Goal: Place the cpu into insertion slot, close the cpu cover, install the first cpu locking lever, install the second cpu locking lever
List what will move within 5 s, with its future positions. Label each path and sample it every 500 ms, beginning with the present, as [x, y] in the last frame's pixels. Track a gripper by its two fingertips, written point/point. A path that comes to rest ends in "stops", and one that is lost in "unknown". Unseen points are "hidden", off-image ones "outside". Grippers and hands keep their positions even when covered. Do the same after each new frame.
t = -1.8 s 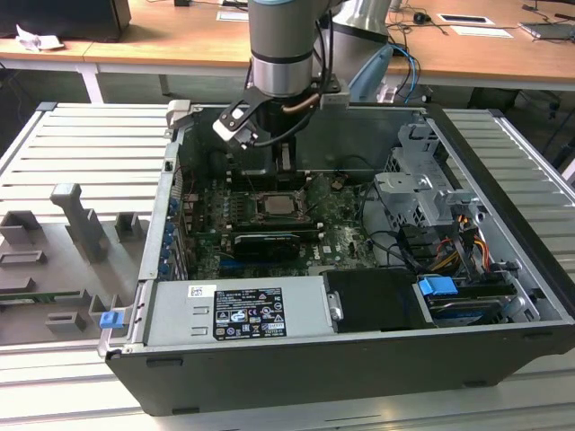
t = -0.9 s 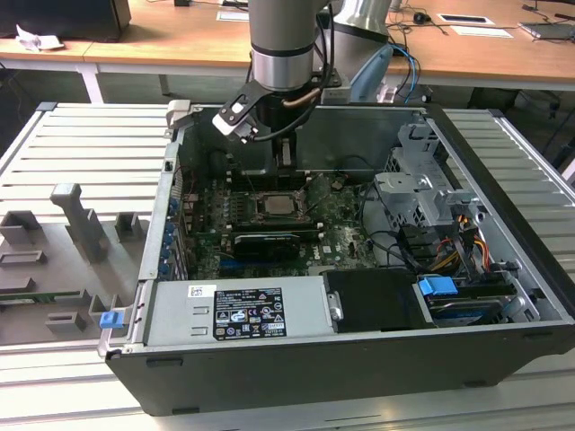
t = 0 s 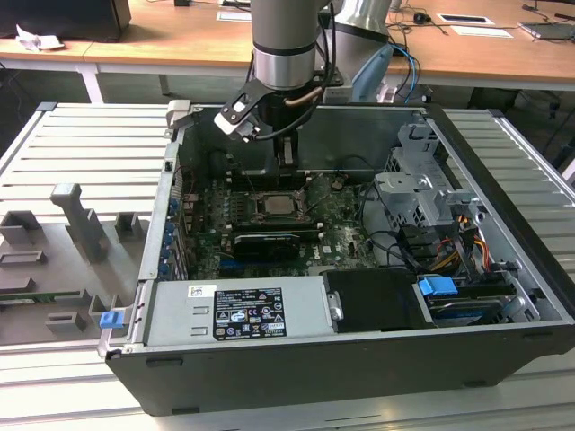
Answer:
gripper: [285, 187]/[285, 187] [288, 187]/[288, 186] [288, 185]/[288, 185] [288, 185]/[288, 185] [292, 185]/[292, 184] [295, 181]/[295, 181] [297, 181]/[297, 181] stops

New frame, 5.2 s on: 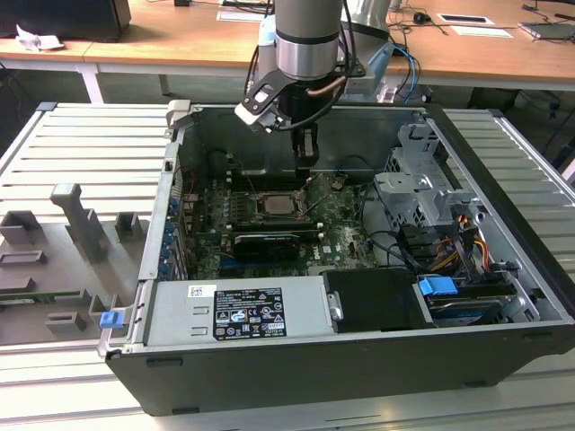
gripper: [302, 180]/[302, 180] [304, 180]/[304, 180] [308, 180]/[308, 180] [314, 180]/[314, 180] [317, 180]/[317, 180] [318, 180]/[318, 180] [320, 180]/[320, 180] [322, 180]/[322, 179] [325, 180]/[325, 179] [327, 180]/[327, 179] [333, 180]/[333, 180]

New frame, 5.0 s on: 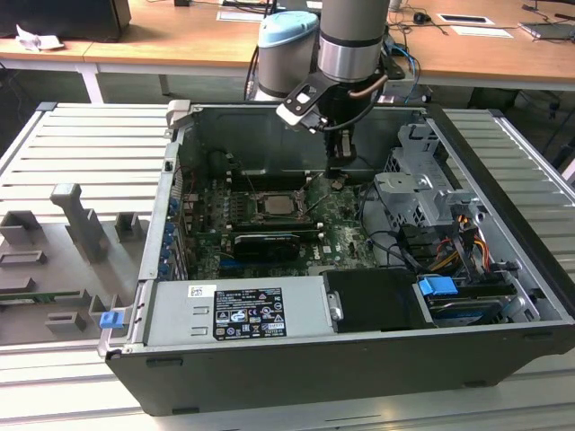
gripper: [333, 180]/[333, 180] [338, 183]/[338, 182] [338, 186]/[338, 186] [332, 188]/[332, 188] [329, 188]/[329, 188] [327, 188]/[327, 188] [326, 188]/[325, 188] [323, 188]/[323, 188] [322, 188]/[322, 188] [318, 189]/[318, 188] [315, 189]/[315, 188]

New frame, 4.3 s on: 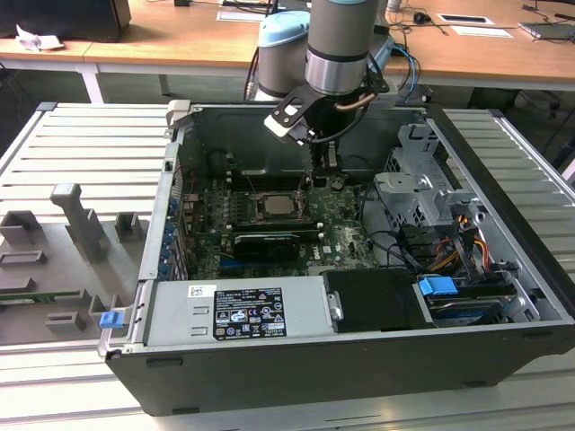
metal CPU socket cover: [302, 192] [301, 192] [300, 192] [299, 192] [298, 191] [294, 194] [289, 198] [284, 202] stops
gripper: [319, 188]/[319, 188] [316, 189]/[316, 188] [312, 189]/[312, 188] [307, 189]/[307, 189] [305, 192]/[305, 192] [300, 196]/[300, 196] [296, 198]/[296, 197] [292, 199]/[292, 198] [289, 200]/[289, 200] [286, 200]/[286, 200] [283, 202]/[283, 201]

